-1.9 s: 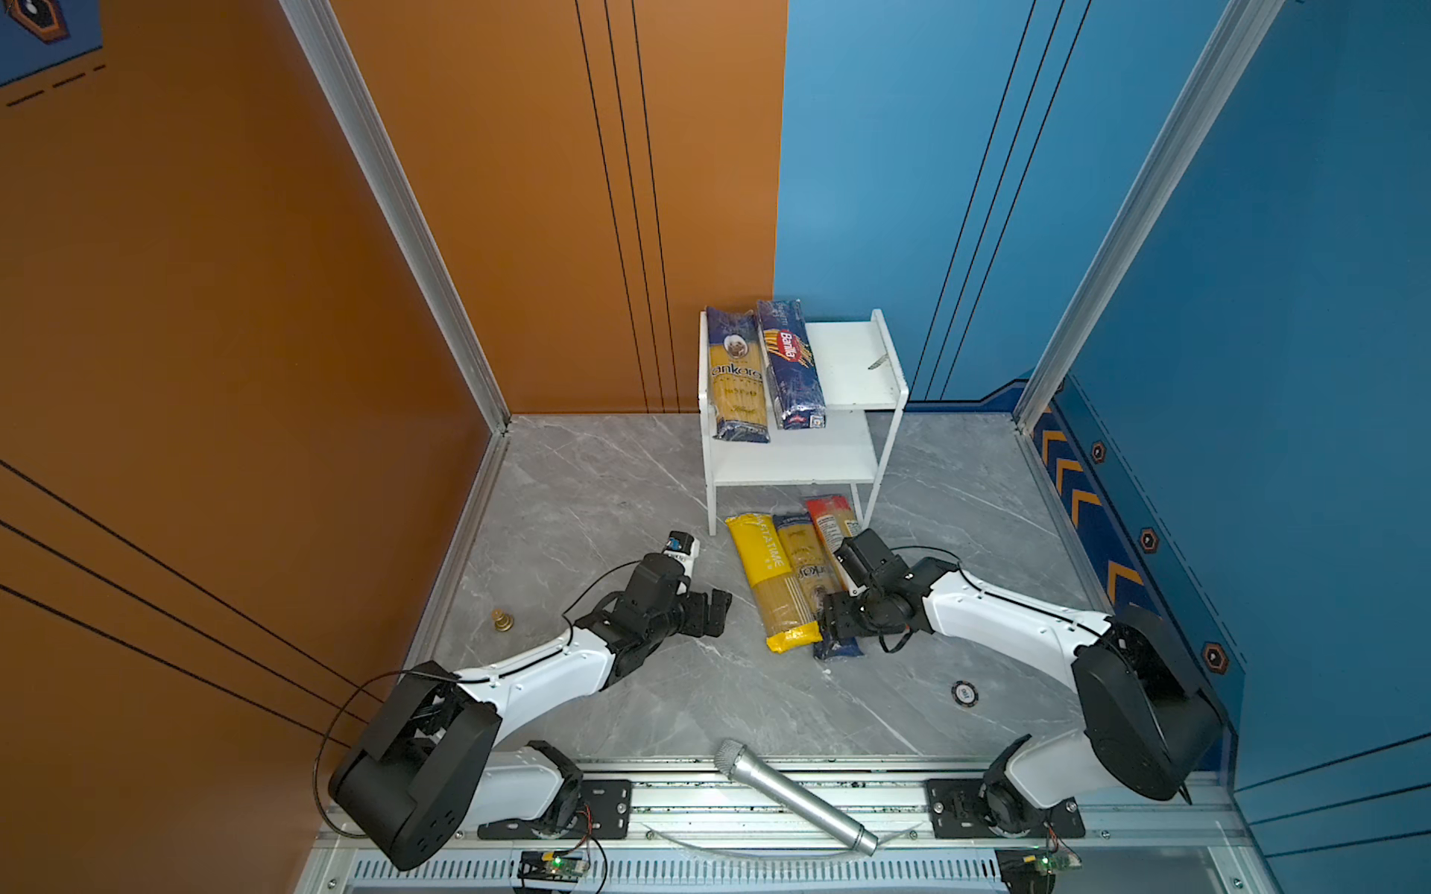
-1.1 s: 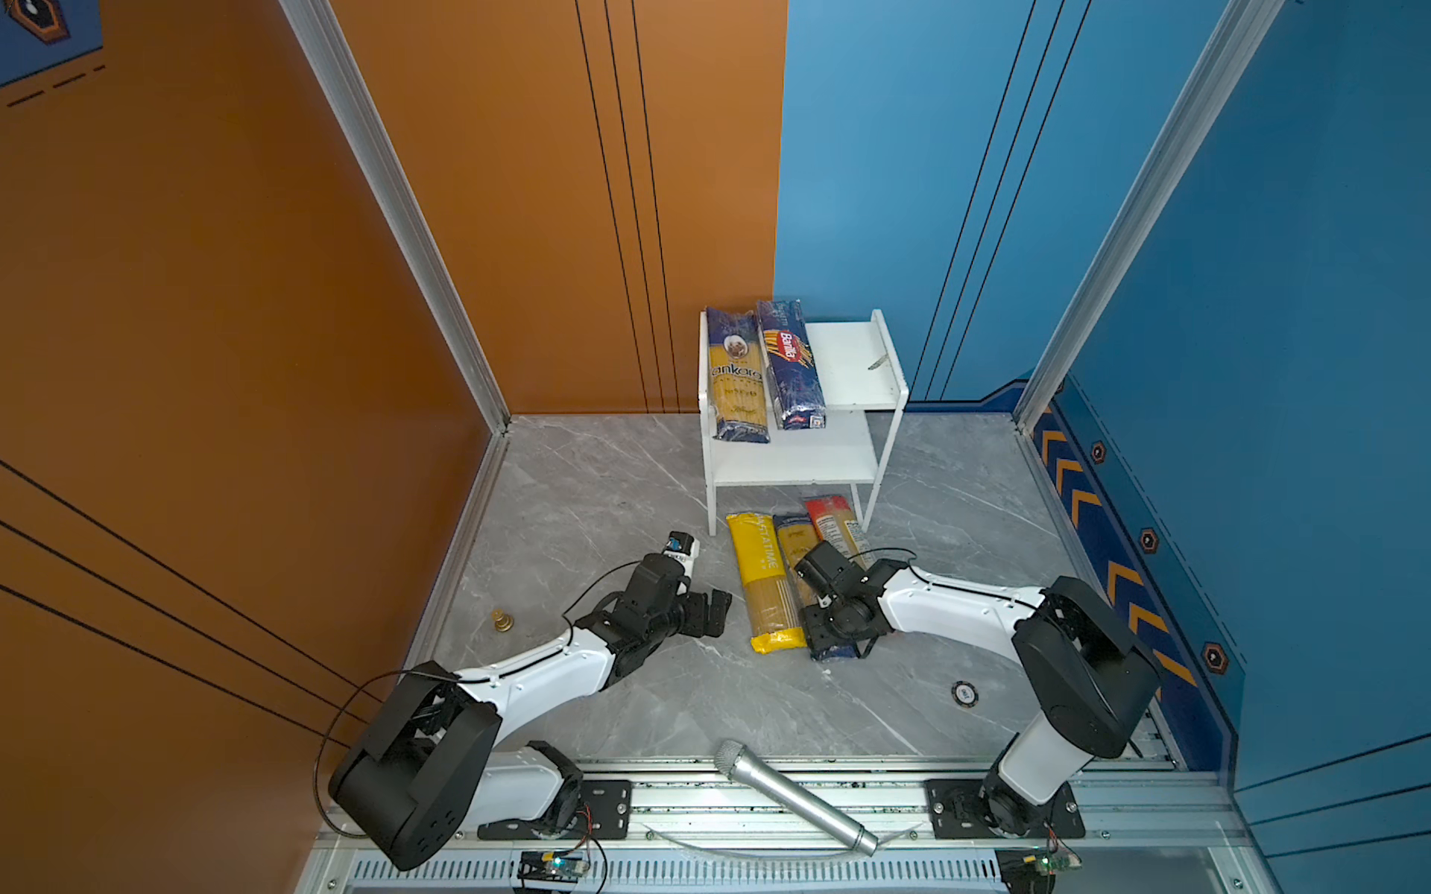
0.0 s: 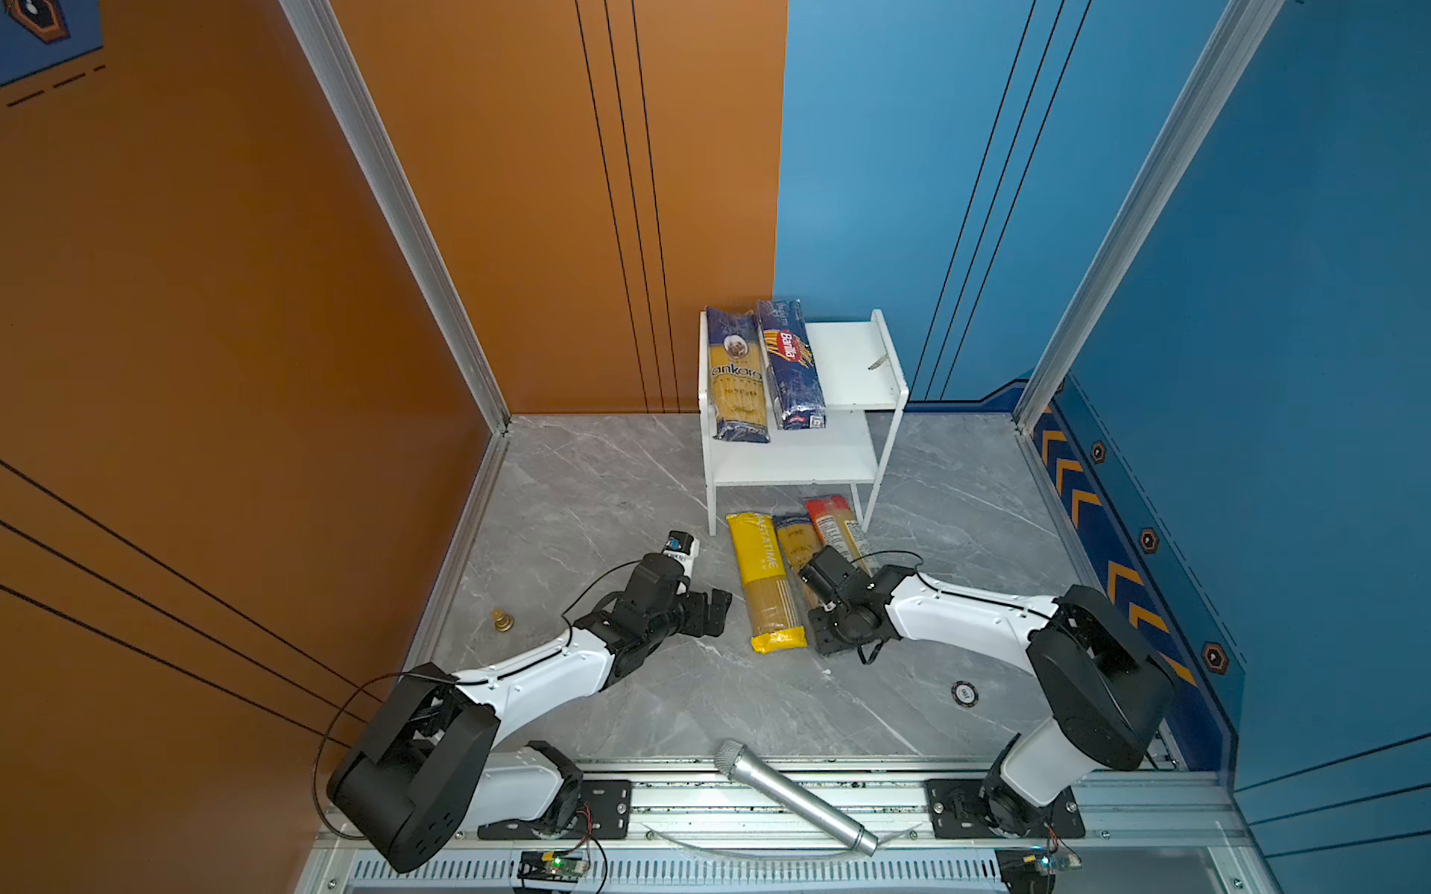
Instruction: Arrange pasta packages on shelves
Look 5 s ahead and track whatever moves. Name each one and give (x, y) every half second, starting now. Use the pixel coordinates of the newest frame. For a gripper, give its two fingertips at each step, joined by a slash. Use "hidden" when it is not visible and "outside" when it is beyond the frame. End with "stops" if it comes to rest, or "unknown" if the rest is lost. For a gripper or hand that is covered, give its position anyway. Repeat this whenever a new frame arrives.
blue and yellow spaghetti pack: (812, 581) (813, 580) (819, 582) (828, 583) (838, 584) (849, 588) (860, 588) (873, 579) (885, 575) (894, 568) (907, 544)
robot's right gripper: (821, 637)/(840, 631) (825, 633)/(842, 629) (832, 633)/(847, 630) (844, 629)/(859, 626) (857, 625)/(872, 623) (868, 629)/(882, 627) (881, 631)/(896, 630) (892, 620)/(907, 620) (902, 620)/(918, 621) (914, 615)/(930, 615) (929, 598)/(944, 598)

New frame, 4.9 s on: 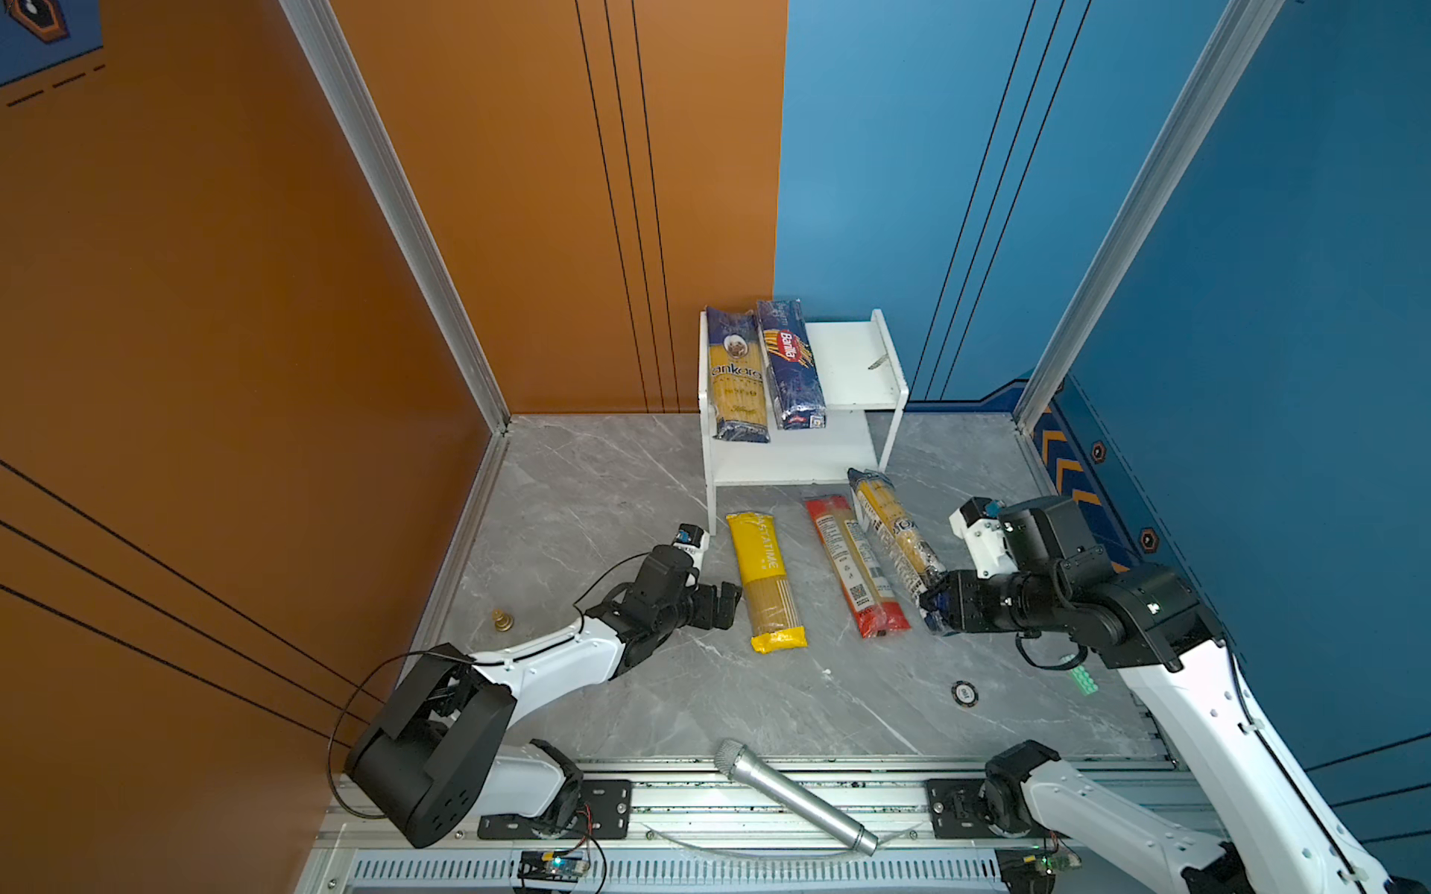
blue and yellow spaghetti pack: (906, 548) (915, 524) (918, 502) (913, 458) (901, 396) (879, 349) (869, 347) (860, 345) stops
robot's right gripper: (926, 600)/(942, 600) (941, 582)/(957, 581) (944, 566)/(960, 566) (936, 529)/(952, 529) (914, 467)/(929, 469) (885, 419)/(900, 422) (875, 399)/(889, 402) (855, 409)/(870, 411) stops

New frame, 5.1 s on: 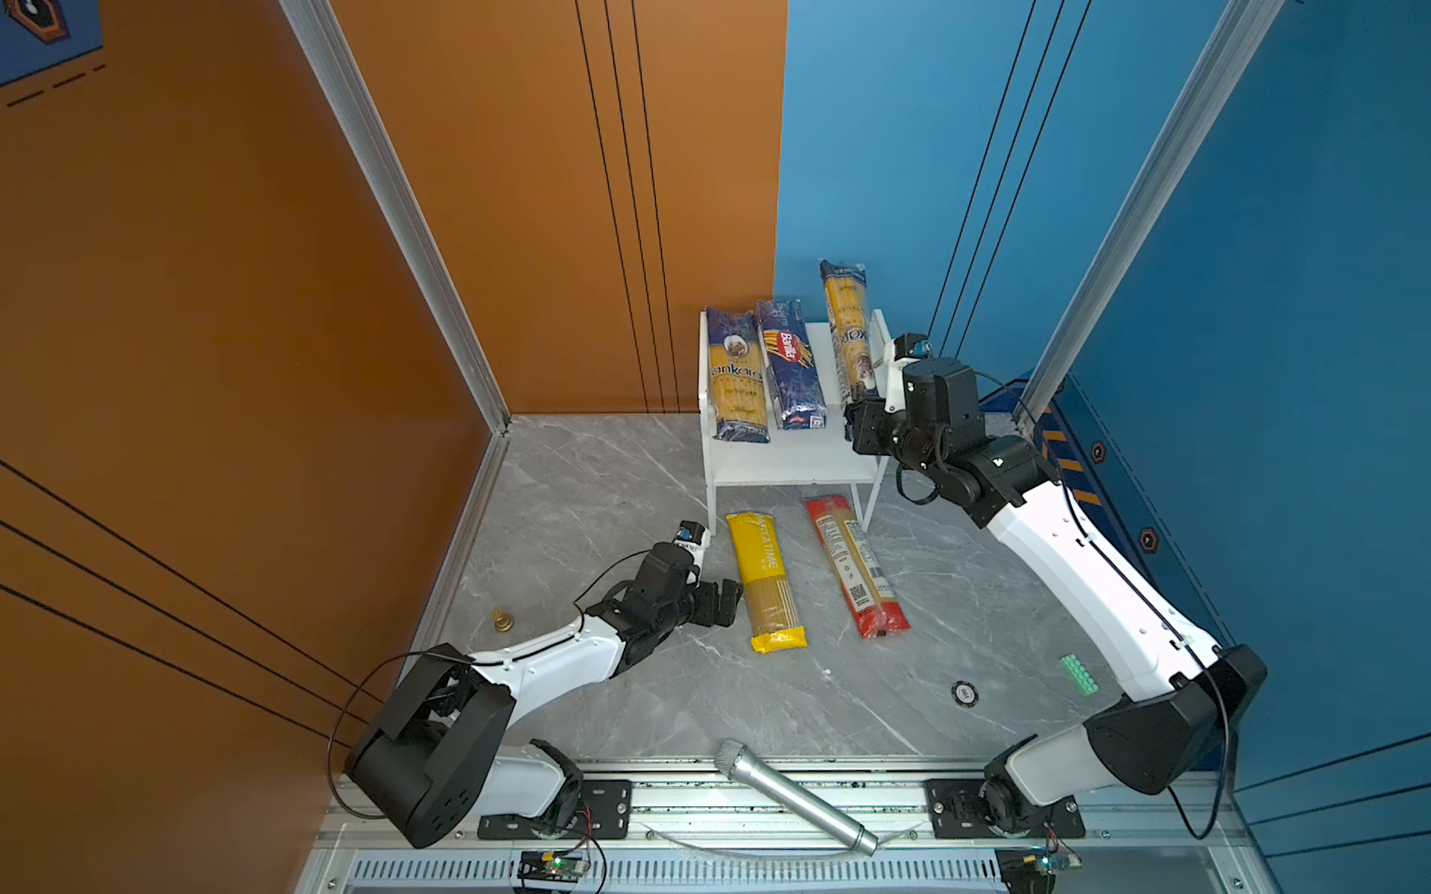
robot's right gripper: (853, 408)/(869, 409) (850, 403)/(866, 404) (851, 403)/(867, 404) (850, 386)/(871, 388) (849, 379)/(874, 382) (853, 373)/(880, 376) (861, 378)/(890, 379) (869, 425)/(899, 420) (856, 508)/(888, 500) (842, 567)/(876, 562) (851, 582)/(888, 581)

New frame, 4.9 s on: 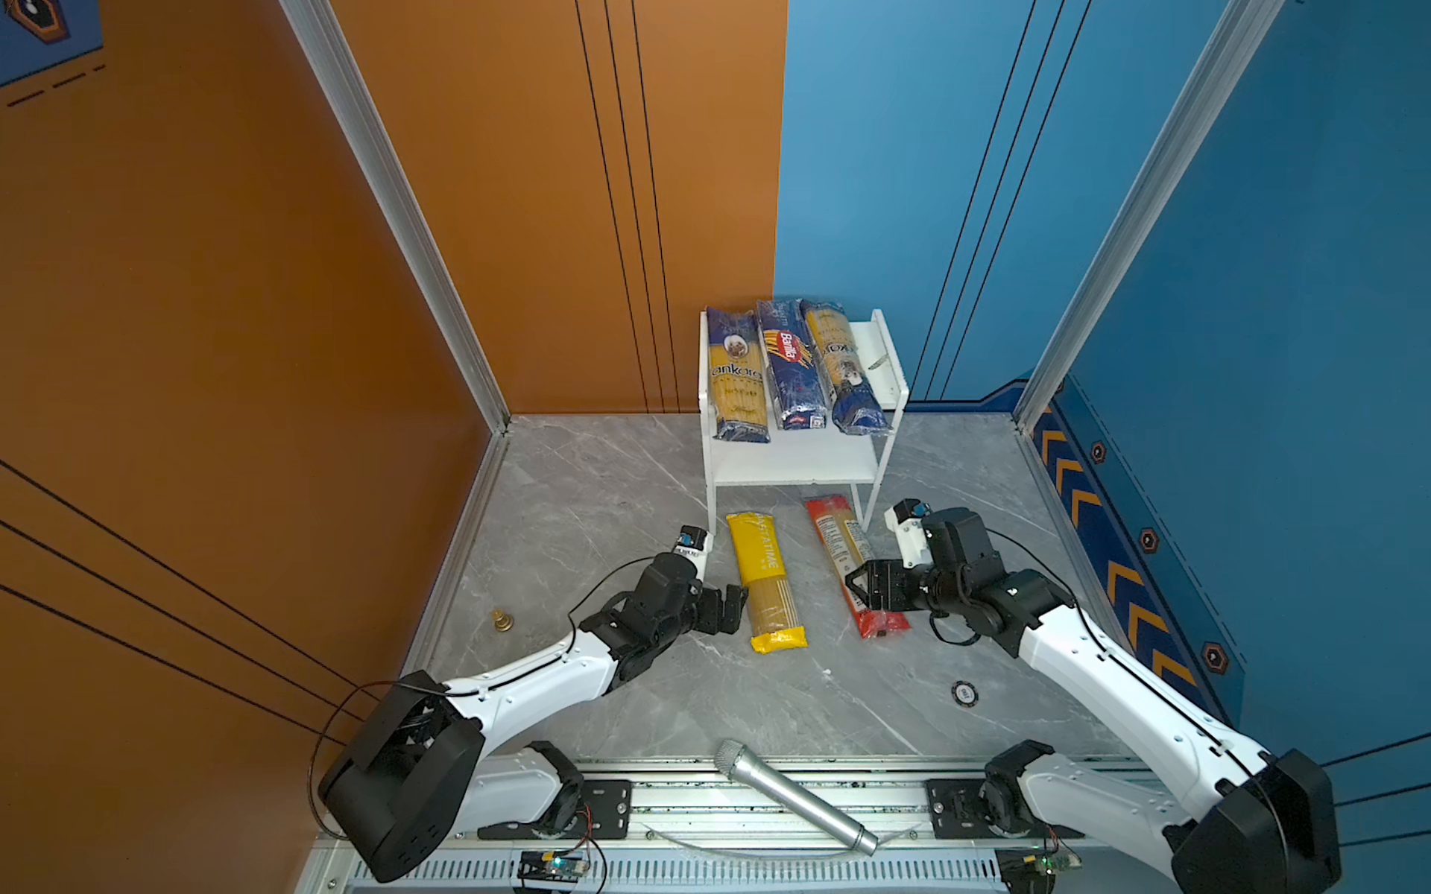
robot's right gripper: (850, 581)/(886, 580) (857, 584)/(896, 587) (850, 587)/(894, 591) (849, 584)/(895, 588) (844, 586)/(889, 590) (841, 587)/(885, 590) (837, 587)/(882, 589) (832, 598)/(879, 594) stops

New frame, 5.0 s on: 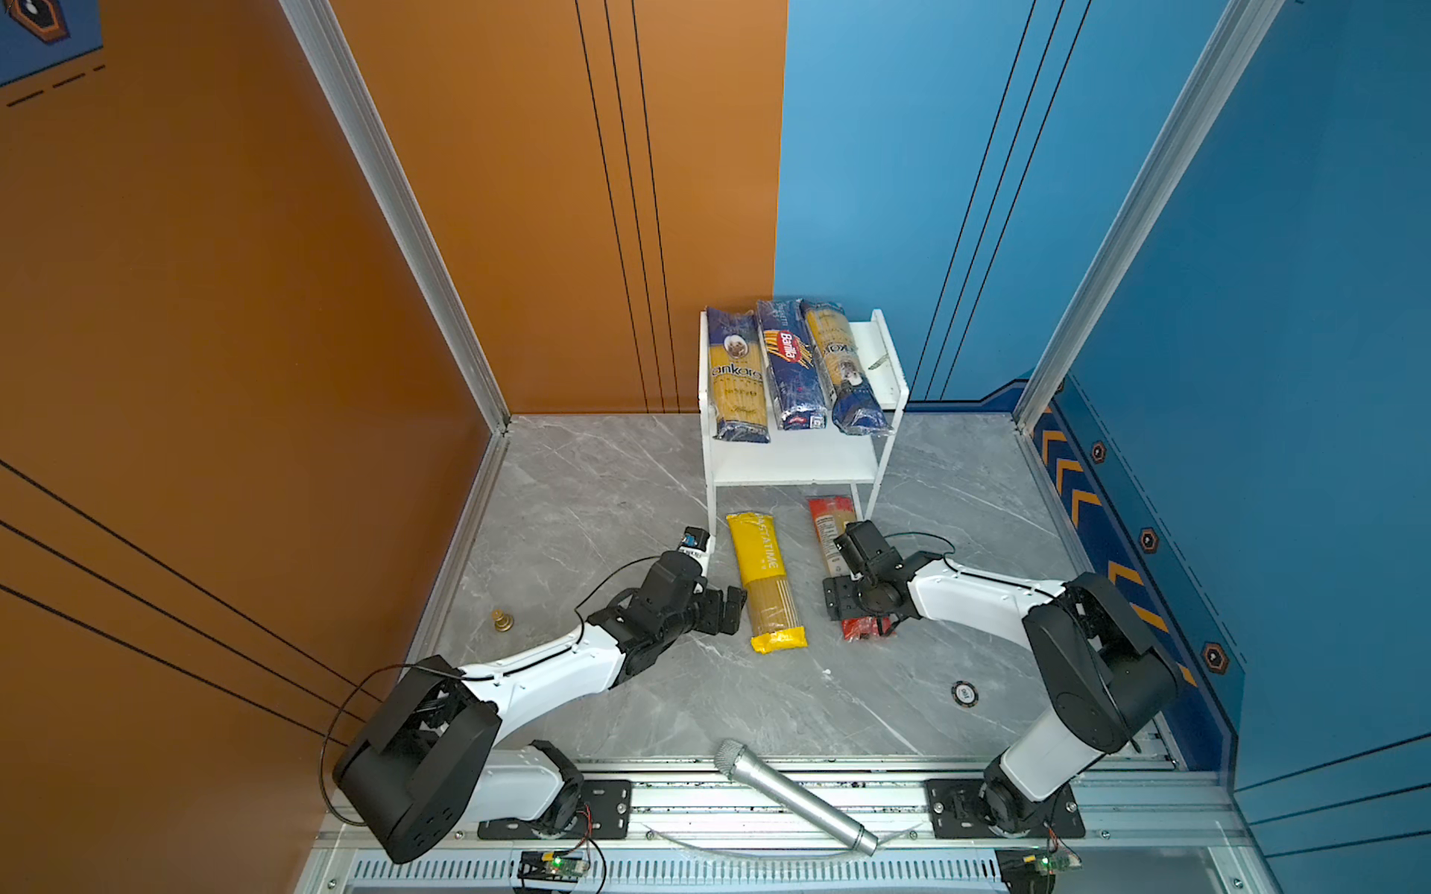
red spaghetti pack: (847, 568) (845, 566) (845, 563) (851, 574) (861, 581) (869, 585) (874, 581) (878, 577) (879, 572) (874, 564) (857, 532)
robot's right gripper: (831, 603)/(878, 596) (836, 602)/(870, 598) (843, 600)/(865, 597) (855, 608)/(873, 606) (864, 614)/(879, 613) (874, 618)/(888, 617) (880, 614)/(893, 613) (885, 613)/(899, 613) (894, 619)/(908, 618) (881, 604)/(894, 604) (858, 572)/(871, 572)

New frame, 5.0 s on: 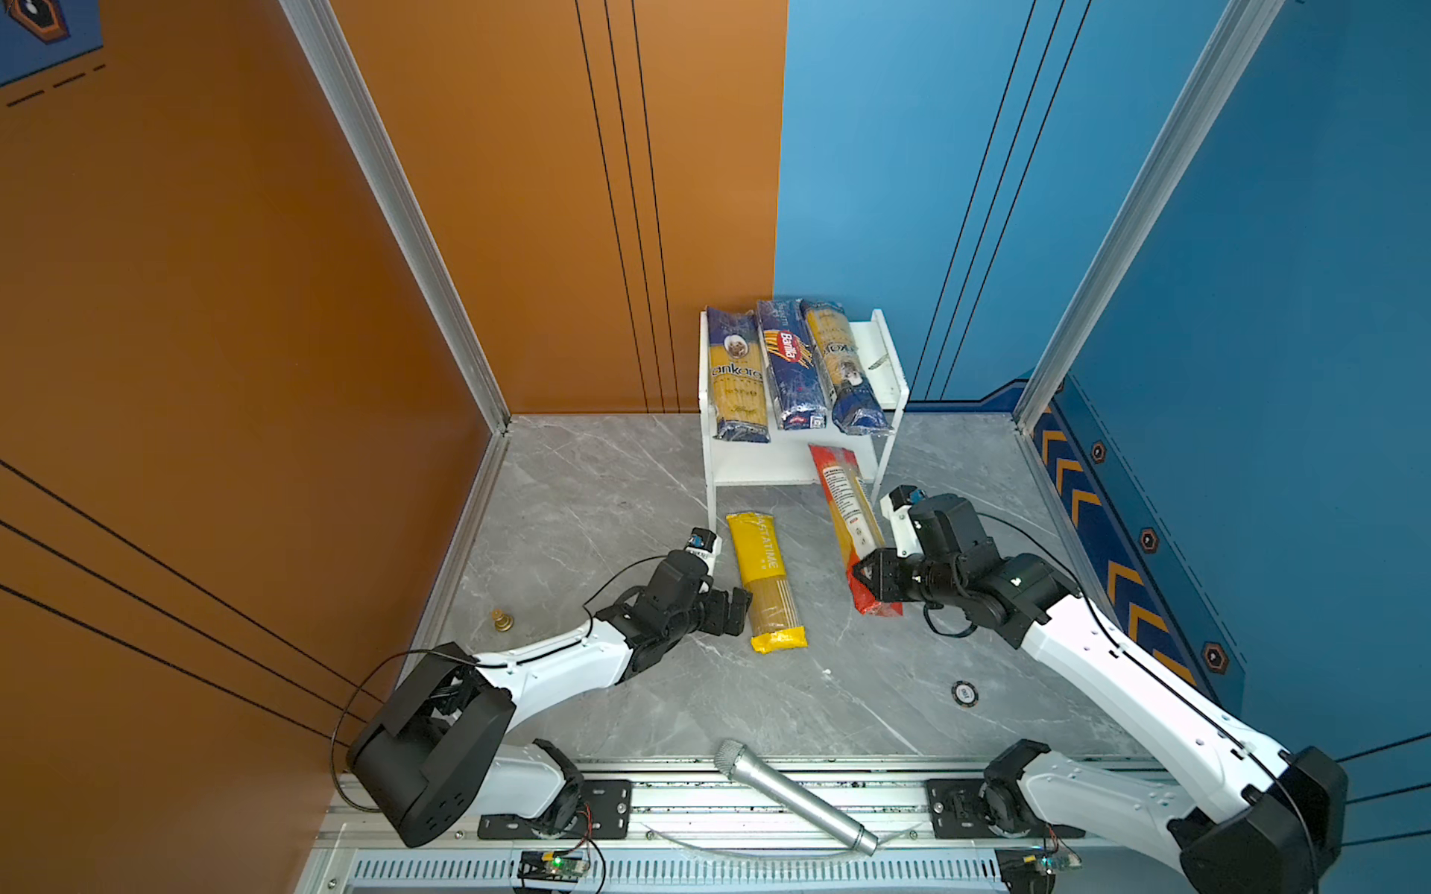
red spaghetti pack: (856, 530) (850, 501) (847, 478) (840, 473) (833, 468) (832, 460) (830, 456) (805, 460) (778, 465) (759, 465) (756, 462)
robot's right gripper: (857, 569)/(870, 569) (848, 533)/(862, 533) (840, 507)/(854, 507) (833, 498)/(847, 498) (826, 502)/(839, 502) (826, 490)/(839, 489) (820, 486)/(833, 485) (797, 490)/(810, 490) (772, 494)/(784, 493) (752, 495)/(764, 494) (752, 488)/(765, 487)

